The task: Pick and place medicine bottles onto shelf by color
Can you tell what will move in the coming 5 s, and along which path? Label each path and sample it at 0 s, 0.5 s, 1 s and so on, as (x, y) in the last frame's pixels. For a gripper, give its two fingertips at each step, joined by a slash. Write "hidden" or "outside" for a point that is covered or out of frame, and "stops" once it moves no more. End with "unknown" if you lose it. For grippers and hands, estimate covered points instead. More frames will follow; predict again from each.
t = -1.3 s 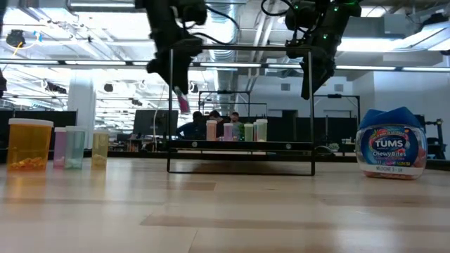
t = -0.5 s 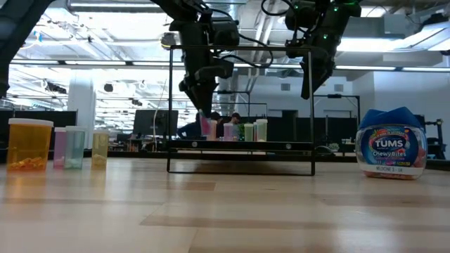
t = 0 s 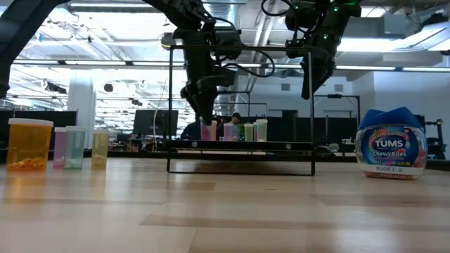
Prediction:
Tums bottle with blue lid: (391, 145) (391, 145) (391, 145) (391, 145) (391, 145) (391, 145) (391, 145) (391, 145) (391, 145) (389, 144) (350, 114)
robot's left gripper: (204, 125)/(207, 125) (202, 124)/(205, 125) (202, 125)/(207, 125) (209, 118)/(215, 119) (230, 93)/(234, 90) (201, 61)/(201, 56) (187, 32)/(186, 22) (179, 20)/(179, 8) (178, 21)/(179, 9) (180, 24)/(180, 16) (166, 40)/(166, 37)
robot's right gripper: (301, 98)/(304, 99) (302, 98)/(304, 99) (304, 99)/(306, 100) (307, 82)/(310, 84) (336, 72)/(339, 77) (357, 63)/(365, 72) (386, 82)/(391, 91) (380, 97)/(384, 104) (392, 122)/(395, 127) (393, 128)/(392, 131) (358, 97)/(360, 102)

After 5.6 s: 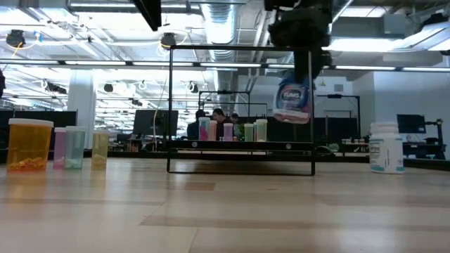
Tums bottle with blue lid: (293, 98) (262, 108) (249, 122) (236, 122) (232, 122) (233, 123) (231, 122) (230, 122) (236, 124) stops
robot's left gripper: (155, 31)/(158, 27) (147, 18)/(150, 12) stops
robot's right gripper: (297, 85)/(303, 91) (266, 95)/(270, 99) (258, 112)/(252, 111) (250, 113)/(237, 110) (246, 114)/(232, 110) (247, 116)/(235, 112) (244, 115)/(233, 112) (240, 115)/(232, 111) (247, 116)/(238, 113) (248, 116)/(237, 113) (242, 115)/(233, 111)

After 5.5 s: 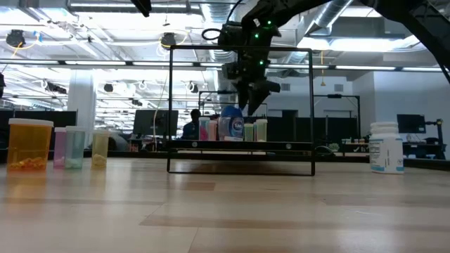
robot's left gripper: (148, 17)/(149, 12) (148, 17)/(150, 12) (148, 17)/(150, 12) (148, 17)/(149, 11) (147, 17)/(149, 11) (147, 17)/(149, 11) (147, 17)/(149, 11) (149, 17)/(153, 10) (147, 17)/(154, 11) (152, 17)/(158, 14) (155, 16)/(161, 14)
robot's right gripper: (249, 116)/(240, 110) (244, 86)/(239, 82) (225, 81)/(216, 87) (227, 108)/(221, 112) (230, 110)/(226, 113) (235, 107)/(231, 111) (271, 15)/(259, 37) outside outside (360, 33)/(351, 52) (364, 81)/(371, 92)

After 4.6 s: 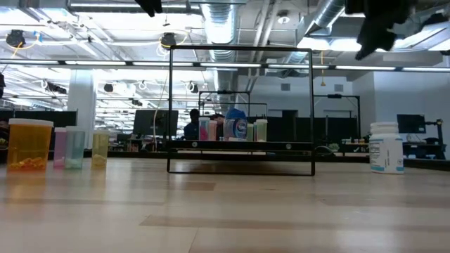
white medicine bottle: (386, 148) (386, 148) (386, 148) (387, 148) (392, 148) (349, 119) (301, 113) (277, 120) (265, 123) (261, 124) (257, 124)
robot's right gripper: (356, 43)/(355, 59) (366, 91)/(373, 100) (372, 115)/(379, 118) (378, 129)/(382, 128) (388, 134)/(389, 133) (350, 104)/(353, 107) (305, 98)/(306, 99) (278, 107)/(279, 108) (265, 108)/(267, 108) (258, 114)/(260, 114) (254, 103)/(257, 104)

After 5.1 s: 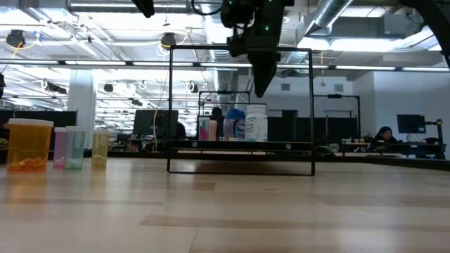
yellow pill vial: (100, 150) (100, 150) (100, 150) (100, 150) (100, 150) (100, 150) (99, 150) (106, 146) (144, 126) (182, 106) (198, 111)
robot's left gripper: (149, 18)/(152, 16) (132, 46)/(135, 45) (110, 112)/(113, 114) (104, 122)/(110, 123) (105, 123)/(112, 124) (104, 124)/(113, 125) (95, 141)/(104, 143) (101, 138)/(107, 139) (142, 113)/(146, 112) (183, 100)/(187, 97) (198, 102)/(202, 100)
robot's right gripper: (257, 97)/(260, 100) (286, 78)/(287, 82) (327, 77)/(328, 84) (332, 86)/(331, 93) (332, 89)/(331, 95) (332, 89)/(331, 95) (329, 89)/(328, 95) (328, 88)/(326, 95) (334, 90)/(329, 95) (331, 91)/(327, 95) (326, 98)/(323, 102)

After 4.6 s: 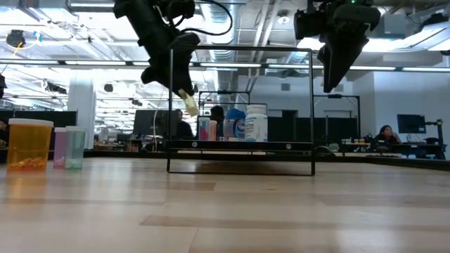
yellow pill vial: (189, 102) (201, 113) (207, 121) (205, 124) (203, 127) stops
robot's left gripper: (187, 99)/(191, 96) (197, 106)/(201, 104) (206, 114)/(211, 112) (197, 119)/(201, 118) (198, 125)/(202, 124) (202, 125)/(207, 124) (210, 116)/(217, 114) (195, 92)/(199, 90) (150, 41)/(158, 35) (120, 49)/(131, 43) (122, 48)/(133, 38)
robot's right gripper: (330, 91)/(327, 95) (327, 103)/(324, 106) (326, 108)/(324, 110) (320, 110)/(320, 112) (321, 95)/(319, 98) (327, 80)/(326, 87) (328, 78)/(327, 85) (330, 87)/(328, 93) (338, 90)/(334, 97) (350, 76)/(341, 83) (356, 94)/(348, 102)

